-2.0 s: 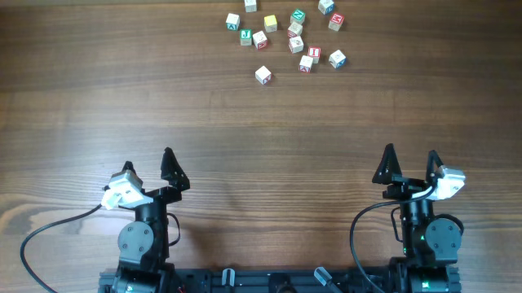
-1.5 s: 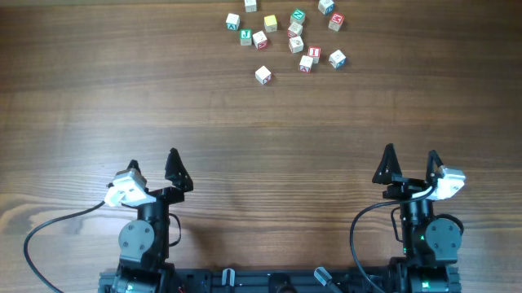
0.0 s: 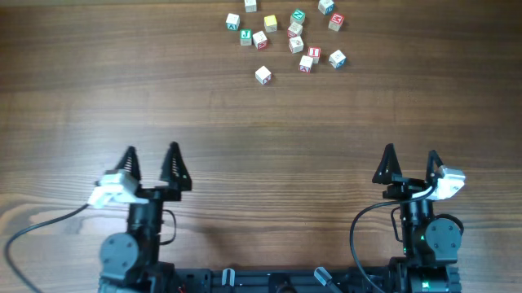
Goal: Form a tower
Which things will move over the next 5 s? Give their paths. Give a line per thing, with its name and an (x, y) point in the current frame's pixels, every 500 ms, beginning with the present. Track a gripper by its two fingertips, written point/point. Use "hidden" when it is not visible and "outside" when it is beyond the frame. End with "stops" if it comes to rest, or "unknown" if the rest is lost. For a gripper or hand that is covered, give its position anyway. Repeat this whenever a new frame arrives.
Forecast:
white block with red markings: (263, 75) (263, 75) (263, 75) (263, 75) hidden hidden (362, 112) stops
left gripper: (131, 146)/(175, 142) (167, 45)/(210, 43) (265, 11)/(281, 11) (255, 69)/(280, 65) (257, 75)/(273, 73) (293, 88)/(305, 91) (336, 104)/(347, 112) (333, 77)/(349, 86) (295, 65)/(320, 75) (299, 65)/(313, 72) (321, 80)/(335, 85)

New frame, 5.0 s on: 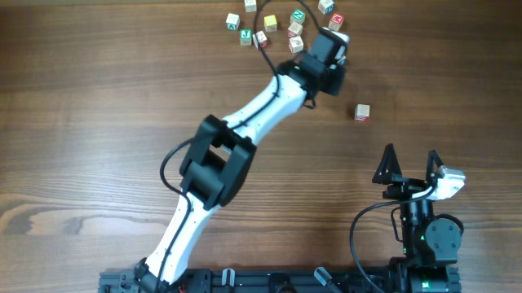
left gripper: (321, 80)/(335, 85) (354, 105)/(366, 112) (357, 105)/(369, 112) (355, 107)/(373, 117) (320, 98)/(345, 107) (240, 72)/(268, 74) (188, 55)/(218, 50) (177, 52)/(207, 42) (168, 51)/(198, 38) (168, 59)/(199, 47) (168, 58)/(199, 47)
right gripper: (390, 144)/(433, 150) (390, 144)/(433, 150) (390, 144)/(433, 150) (390, 144)/(433, 150) (392, 140)/(436, 145) (398, 129)/(445, 133) (390, 104)/(435, 106) (360, 56)/(400, 57) (328, 24)/(363, 24) (299, 50)/(328, 50) (316, 56)/(331, 56)

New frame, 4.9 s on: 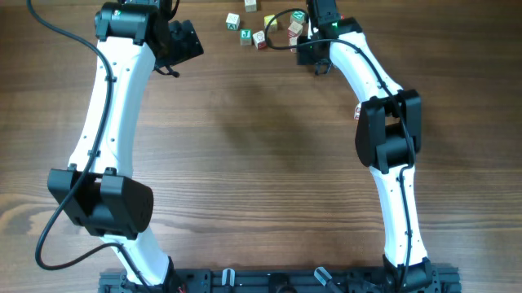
red letter I block: hidden hidden (364, 91) (349, 89) (324, 85) hidden hidden hidden hidden hidden (361, 102)
right gripper: (307, 56)/(321, 56) (353, 56)/(368, 56) (363, 75)/(377, 76) (352, 84)/(371, 87) (345, 76)/(372, 82) (315, 80)/(345, 82) (306, 83)/(321, 85) (307, 84)/(321, 86) (348, 70)/(363, 76) (352, 86)/(366, 95) (355, 96)/(368, 106)

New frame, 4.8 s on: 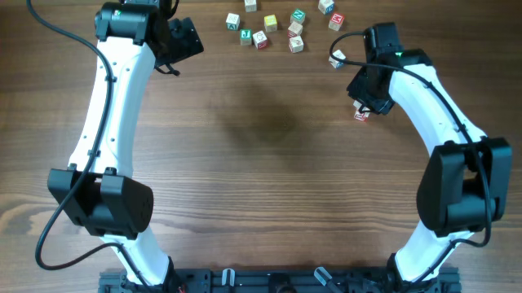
right gripper: (355, 96)/(368, 107) (355, 96)/(368, 106) (355, 95)/(368, 106) (356, 96)/(369, 106) (358, 95)/(371, 107) (359, 95)/(372, 107) (359, 95)/(372, 107) (357, 93)/(375, 109) (350, 88)/(380, 114) (347, 88)/(381, 122) (348, 89)/(380, 124)

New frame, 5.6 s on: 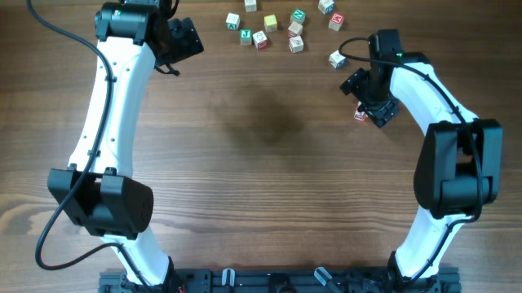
right gripper: (347, 90)/(378, 121) (351, 94)/(374, 117) (353, 98)/(370, 114) (356, 99)/(369, 112) (352, 97)/(373, 116) (349, 93)/(378, 119) (351, 85)/(387, 115) (348, 87)/(383, 119) (345, 85)/(379, 115) stops

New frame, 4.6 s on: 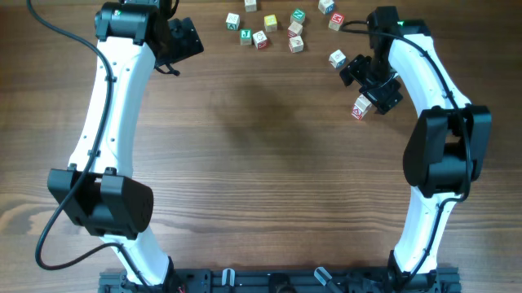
right gripper: (346, 80)/(378, 111) (344, 85)/(377, 115) (344, 83)/(377, 114) (344, 83)/(377, 114) (344, 83)/(377, 114) (346, 90)/(375, 116) (348, 92)/(373, 115) (350, 94)/(370, 113) stops

